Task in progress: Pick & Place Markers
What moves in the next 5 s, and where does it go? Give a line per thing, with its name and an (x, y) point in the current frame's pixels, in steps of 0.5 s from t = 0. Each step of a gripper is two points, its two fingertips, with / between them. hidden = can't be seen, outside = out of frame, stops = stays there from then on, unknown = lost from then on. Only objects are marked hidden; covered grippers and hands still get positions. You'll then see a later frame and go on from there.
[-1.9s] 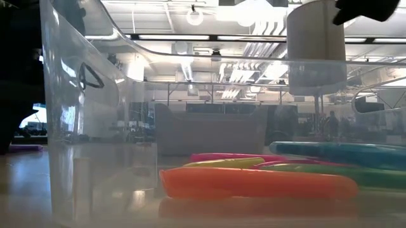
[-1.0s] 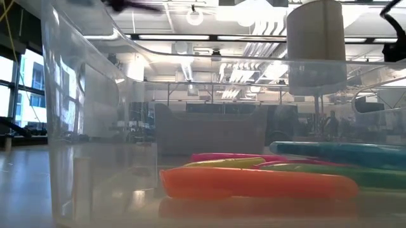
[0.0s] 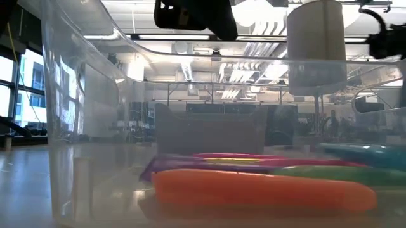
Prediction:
thin marker pen: hidden hidden hidden hidden hidden hidden (231, 30) (189, 74) hidden hidden hidden
robot's left gripper: outside outside outside outside (118, 7)/outside (67, 84)/(59, 76) (102, 79)/(104, 71) (101, 85)/(105, 78) (104, 88)/(107, 82) (111, 96)/(112, 94) (126, 110)/(126, 109)
robot's right gripper: (404, 115)/outside (360, 120)/(365, 118) (352, 141)/(355, 138) (354, 156)/(357, 153) (362, 154)/(364, 153) (341, 111)/(341, 111) (242, 38)/(243, 38) (199, 76)/(199, 76) (203, 116)/(205, 115) (216, 92)/(218, 92) (239, 78)/(239, 78)

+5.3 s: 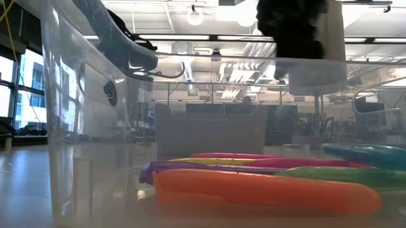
robot's left gripper: (129, 116)/(128, 115) (138, 127)/(134, 129) (141, 139)/(135, 139) (137, 139)/(136, 139) (137, 116)/(137, 115) (123, 113)/(124, 113) (99, 127)/(105, 124) (92, 127)/(100, 128) (91, 127)/(100, 128) (90, 114)/(94, 116) (81, 120)/(81, 120)
robot's right gripper: (274, 78)/(274, 78) (307, 100)/(307, 100) (297, 103)/(297, 103) (291, 100)/(291, 100) (286, 97)/(286, 97) (285, 97)/(285, 97) (285, 97)/(285, 97) (284, 95)/(284, 95) (281, 93)/(281, 93) (280, 92)/(280, 92) (277, 89)/(277, 89)

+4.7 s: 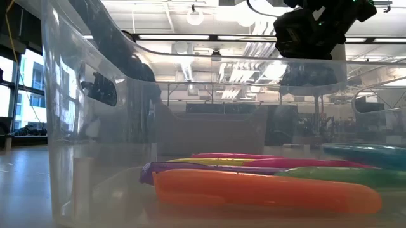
robot's left gripper: (91, 111)/(91, 111) (78, 127)/(78, 127) (81, 128)/(81, 128) (82, 129)/(82, 129) (90, 133)/(90, 133) (89, 126)/(89, 126) (85, 129)/(85, 129) (85, 136)/(85, 136) (96, 134)/(96, 134) (127, 126)/(128, 126) (128, 136)/(128, 136)
robot's right gripper: (281, 92)/(281, 92) (273, 86)/(273, 86) (272, 86)/(272, 86) (271, 86)/(272, 86) (271, 86)/(271, 86) (270, 86)/(271, 87) (270, 86)/(270, 86) stops

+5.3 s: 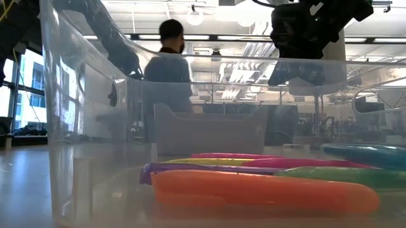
robot's left gripper: (116, 135)/(116, 135) (128, 107)/(128, 107) (102, 96)/(102, 96) (124, 99)/(131, 96) (127, 117)/(137, 114) (123, 129)/(133, 128) (120, 140)/(130, 139) (115, 142)/(116, 142) (104, 125)/(105, 125) (154, 78)/(155, 77) (186, 91)/(187, 90)
robot's right gripper: (269, 83)/(269, 84) (274, 89)/(274, 89) (289, 97)/(289, 97) (284, 100)/(284, 100) (284, 102)/(284, 102) (284, 102)/(284, 102) (284, 102)/(284, 102) (280, 100)/(280, 100) (280, 100)/(280, 100) (275, 96)/(275, 96) (271, 93)/(271, 93)

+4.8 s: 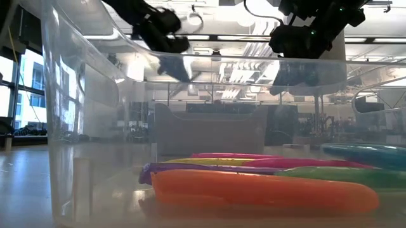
purple highlighter: hidden hidden hidden hidden hidden hidden hidden (311, 8) (299, 93) (287, 143) (276, 153)
robot's left gripper: (188, 73)/(188, 73) (183, 96)/(185, 96) (172, 63)/(174, 62) (125, 60)/(125, 59) (107, 61)/(107, 61) (104, 58)/(104, 58) stops
robot's right gripper: (271, 93)/(271, 93) (272, 94)/(272, 94) (273, 94)/(273, 94) (278, 89)/(279, 89) (341, 85)/(341, 85) (356, 141)/(369, 140) (372, 162)/(375, 162) (316, 54)/(318, 55) (280, 61)/(280, 66) (271, 40)/(274, 45) (322, 113)/(325, 114)

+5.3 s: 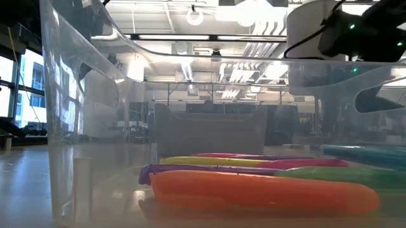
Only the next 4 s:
gray marker pen: (301, 147) (301, 147) (301, 147) (305, 144) (298, 115) (244, 89) (180, 80) hidden hidden
robot's left gripper: (108, 55)/(108, 55) (118, 57)/(118, 57) (118, 58)/(119, 57) (118, 58)/(119, 57) (115, 59)/(115, 59) (115, 59)/(115, 59) (116, 60)/(116, 60) (115, 61)/(115, 61) (119, 47)/(119, 47)
robot's right gripper: (325, 134)/(336, 136) (316, 140)/(326, 139) (304, 151)/(314, 150) (310, 154)/(312, 154) (310, 128)/(312, 128) (234, 39)/(235, 39) (182, 90)/(183, 90) (190, 94)/(194, 93) (203, 64)/(206, 65)

